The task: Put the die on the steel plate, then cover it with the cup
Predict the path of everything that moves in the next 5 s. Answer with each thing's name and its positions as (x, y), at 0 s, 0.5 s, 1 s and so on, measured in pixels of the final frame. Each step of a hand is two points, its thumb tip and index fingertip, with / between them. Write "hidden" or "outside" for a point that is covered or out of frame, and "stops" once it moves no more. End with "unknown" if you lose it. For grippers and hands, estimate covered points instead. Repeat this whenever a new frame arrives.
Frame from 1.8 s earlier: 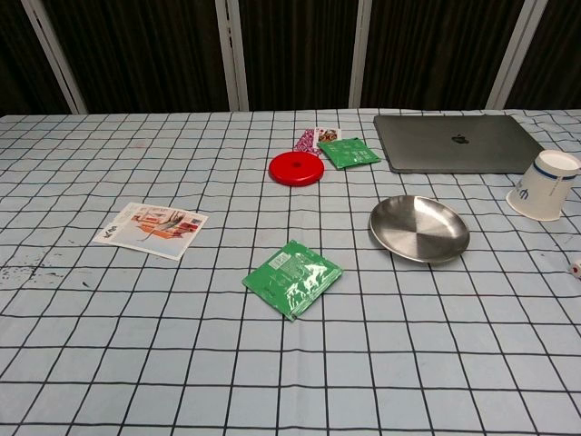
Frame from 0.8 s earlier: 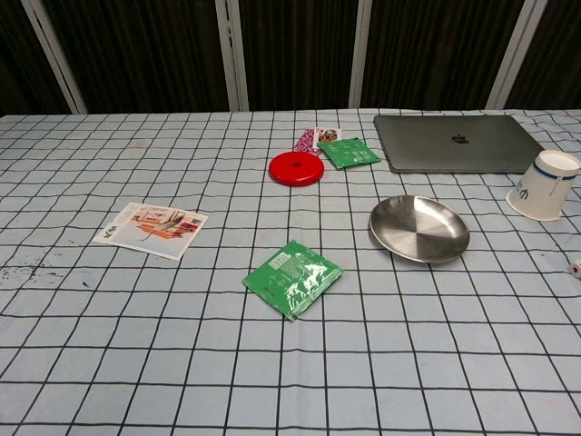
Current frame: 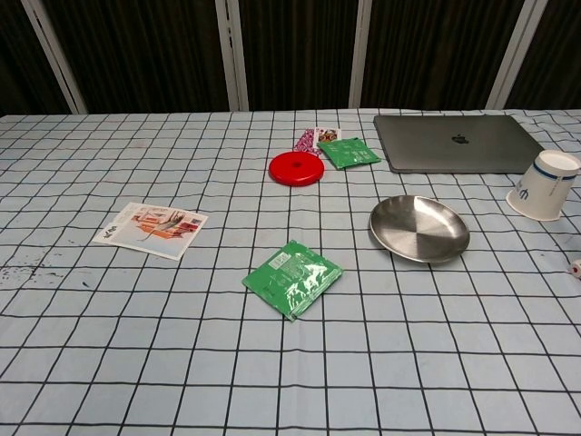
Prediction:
small white die: (577, 269) (577, 269) (577, 269) (577, 269) (577, 269) (578, 269) (579, 271) hidden (558, 187) (459, 197) (426, 213)
robot hand with orange thumb tip: outside (579, 265)/(579, 232) (579, 270)/(577, 244) (579, 273)/(574, 253) (579, 273)/(570, 256) (579, 274)/(574, 259) (579, 270)/(578, 256) (579, 241)/(579, 224) (559, 192)/(558, 175) (460, 203)/(456, 187) (426, 218)/(422, 203)

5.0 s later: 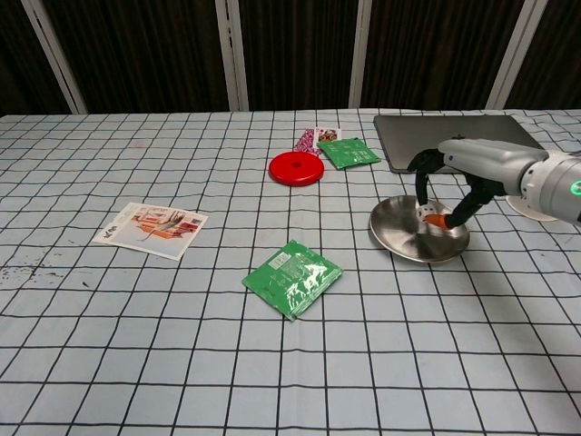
small white die: (426, 213) (418, 224) (409, 227) stops
robot hand with orange thumb tip: (426, 218)/(422, 203) (418, 229)/(415, 214) (417, 229)/(394, 158) (500, 174)/(476, 89) (538, 180)/(508, 109) (551, 185)/(524, 125) (564, 186)/(538, 134) (562, 187)/(542, 146) (556, 189)/(537, 150) (558, 191)/(542, 155) (560, 185)/(547, 153)

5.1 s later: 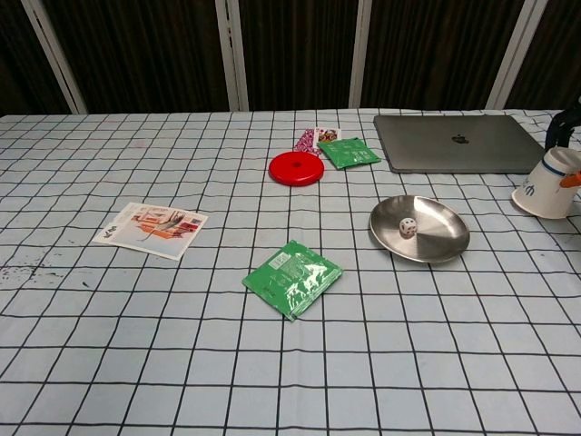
white paper cup with blue stripe: (551, 183) (537, 183) (468, 181) (424, 191) (418, 202) (414, 205) (409, 189) (429, 193) (440, 208) (404, 227) (388, 225)
round steel plate: (419, 229) (419, 229) (419, 229) (419, 229) (419, 229) (419, 228) (416, 220) (428, 220) (438, 225) (422, 244) (415, 241)
robot hand with orange thumb tip: (561, 183)/(547, 152) (548, 183)/(532, 152) (479, 181)/(462, 147) (432, 191)/(417, 156) (426, 203)/(410, 167) (418, 209)/(403, 174) (410, 195)/(400, 160) (432, 201)/(420, 166) (444, 217)/(428, 181) (409, 232)/(394, 194) (387, 237)/(375, 197)

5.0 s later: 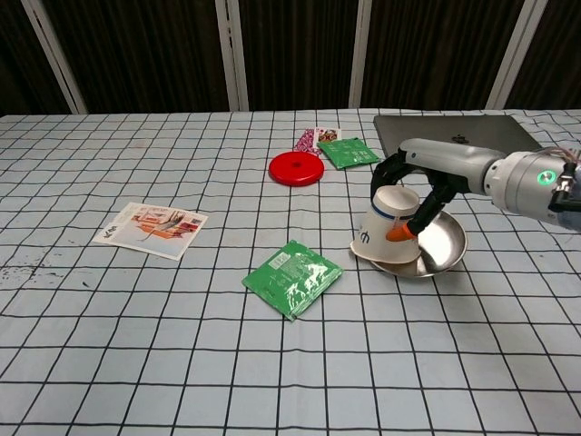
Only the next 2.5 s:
white paper cup with blue stripe: (388, 225) (392, 196) (411, 195) (474, 169) (520, 180) (547, 186)
robot hand with orange thumb tip: (387, 237)/(375, 197) (390, 206)/(382, 169) (409, 206)/(401, 169) (472, 181)/(464, 144) (516, 195)/(500, 154) (542, 203)/(521, 160)

